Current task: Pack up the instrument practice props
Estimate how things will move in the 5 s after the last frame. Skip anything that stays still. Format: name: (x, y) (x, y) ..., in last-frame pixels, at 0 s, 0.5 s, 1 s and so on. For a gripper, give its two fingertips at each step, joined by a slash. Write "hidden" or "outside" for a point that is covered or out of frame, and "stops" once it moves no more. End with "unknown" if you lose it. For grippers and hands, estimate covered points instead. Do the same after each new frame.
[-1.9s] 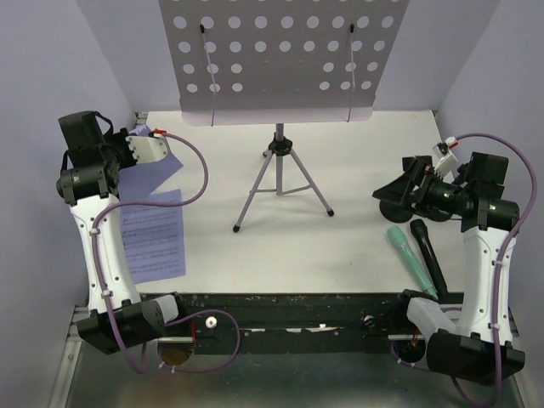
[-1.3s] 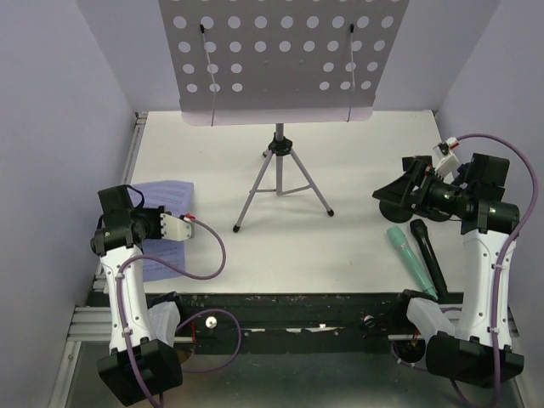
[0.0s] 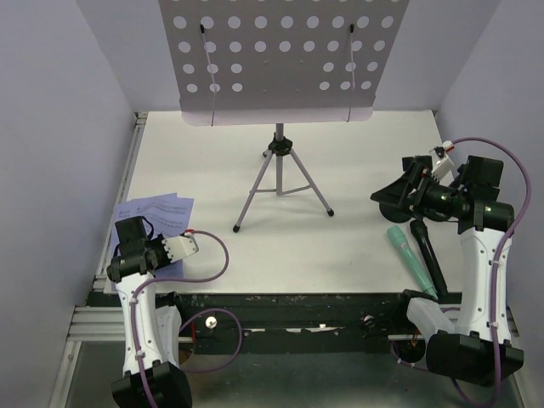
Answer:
perforated lilac music stand: (281, 98) (281, 98) (281, 98) (281, 98) (281, 98) (281, 98) (276, 99) (262, 102) (258, 102) stops
robot's left gripper: (149, 256)/(149, 256) (151, 265)/(151, 265) (145, 254)/(152, 272) (144, 246)/(155, 275) (187, 208)/(203, 237) (234, 187)/(245, 214) (237, 188)/(246, 214) (215, 171)/(225, 195) (210, 168)/(223, 194) (214, 174)/(228, 199) (214, 177)/(228, 203)
robot's right gripper: (373, 195)/(387, 204) (373, 195)/(386, 204) (373, 195)/(386, 204) (373, 196)/(387, 204) (364, 225)/(381, 204) (335, 200)/(344, 176) (311, 208)/(313, 182) (307, 237)/(305, 211) (304, 175)/(308, 151) (267, 160)/(268, 139) (259, 146)/(260, 144)

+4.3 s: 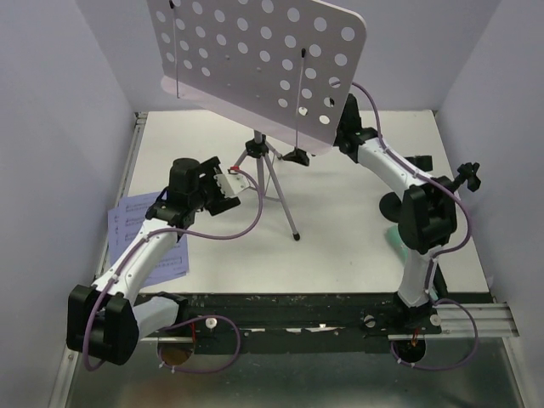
perforated lilac music stand: (258, 102) (255, 101) (260, 104) (286, 119) (290, 121) (293, 122) (293, 123) (293, 123) (294, 123) (287, 124) (274, 123)
robot's left gripper: (215, 170)/(228, 196) (213, 177)/(227, 203) (223, 167)/(236, 193) (256, 165)/(258, 187) (277, 175)/(275, 189) (278, 173)/(276, 185) (274, 168)/(274, 181) (279, 169)/(278, 178) (280, 167)/(281, 170) (274, 172)/(276, 174) (261, 169)/(266, 170)
robot's right gripper: (281, 159)/(284, 136) (258, 158)/(259, 144) (274, 147)/(274, 147) (296, 165)/(296, 165) (298, 168)/(298, 168) (300, 168)/(300, 168) (300, 168)/(300, 168) (300, 169)/(300, 169) (302, 168)/(302, 168) (299, 171)/(299, 171) (296, 171)/(296, 171)

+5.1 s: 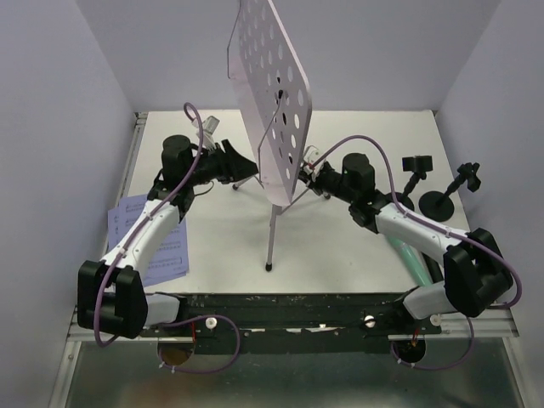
perforated lilac music stand: (271, 123) (275, 124) (278, 124) (279, 124) (279, 124) (276, 125) (276, 125) (278, 126) (282, 129) (283, 129) (271, 125)
robot's left gripper: (254, 167)/(262, 166) (239, 162)/(254, 168) (251, 162)/(264, 172) (258, 160)/(271, 167) (257, 158)/(272, 162) (260, 168)/(261, 168) (249, 179)/(262, 182) (258, 174)/(262, 190) (274, 171)/(274, 179) (277, 178)/(277, 178) (265, 171)/(265, 171)

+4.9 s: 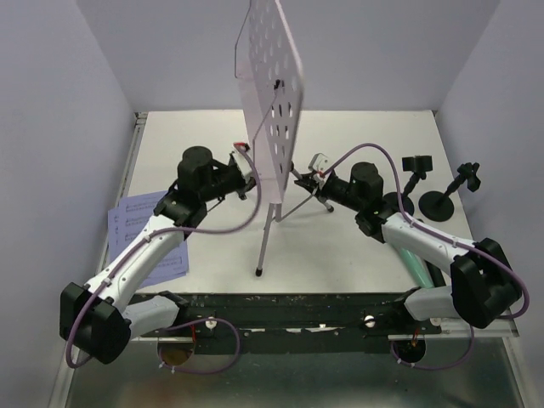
perforated lilac music stand: (273, 124) (264, 128) stops
robot's left gripper: (269, 171)/(269, 171) (264, 172)/(264, 172) (241, 168)/(246, 162) (249, 171)/(258, 170) (248, 171)/(258, 170) (252, 169)/(261, 169) (252, 165)/(262, 165) (246, 188)/(261, 188) (247, 181)/(258, 188) (251, 171)/(261, 177) (251, 161)/(261, 165)

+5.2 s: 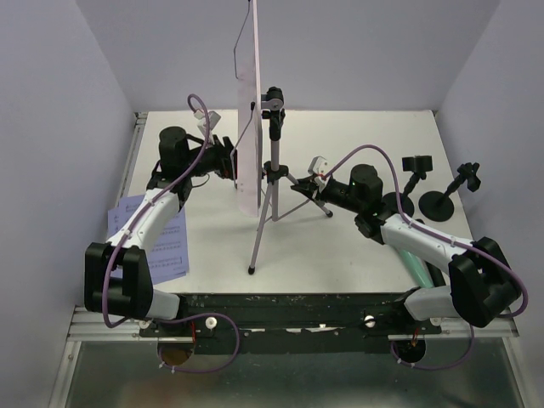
robot's left gripper: (250, 162)/(261, 165) (249, 179)/(260, 182) (251, 172)/(261, 177) (248, 164)/(260, 167) (246, 177)/(260, 180) (250, 178)/(261, 184) (244, 161)/(255, 164) (235, 172)/(250, 173) (230, 184)/(246, 190) (225, 194)/(242, 202) (222, 192)/(239, 201)
robot's right gripper: (294, 184)/(294, 184) (294, 184)/(294, 184) (294, 184)/(294, 184) (294, 184)/(294, 184) (294, 184)/(294, 184) (294, 184)/(294, 184) (294, 184)/(294, 184) (294, 184)/(294, 184) (299, 211)/(307, 191) (284, 170)/(297, 148) (265, 154)/(279, 138)

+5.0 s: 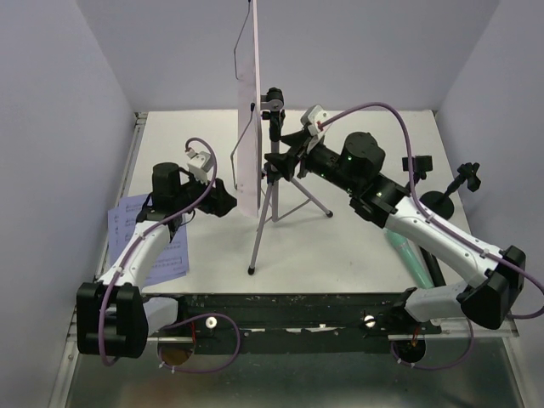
perforated lilac music stand: (262, 130) (259, 131) (277, 133) (275, 133) (275, 133) (276, 131) (280, 120) (286, 108) (281, 110) (282, 123) (282, 132)
robot's left gripper: (222, 192)/(239, 201) (218, 195)/(234, 205) (221, 195)/(235, 211) (244, 198)/(253, 218) (236, 181)/(249, 202) (254, 176)/(264, 196) (264, 186)/(265, 190) (258, 187)/(260, 190) (261, 191)/(263, 194) (270, 206)/(272, 207) (263, 227)/(265, 227)
robot's right gripper: (265, 154)/(279, 138) (262, 151)/(265, 147) (270, 162)/(270, 157) (281, 172)/(289, 151) (283, 159)/(298, 138) (269, 155)/(283, 139) (268, 143)/(272, 139) (266, 119)/(270, 117) (267, 115)/(270, 115) (271, 137)/(274, 138) (272, 172)/(275, 173)

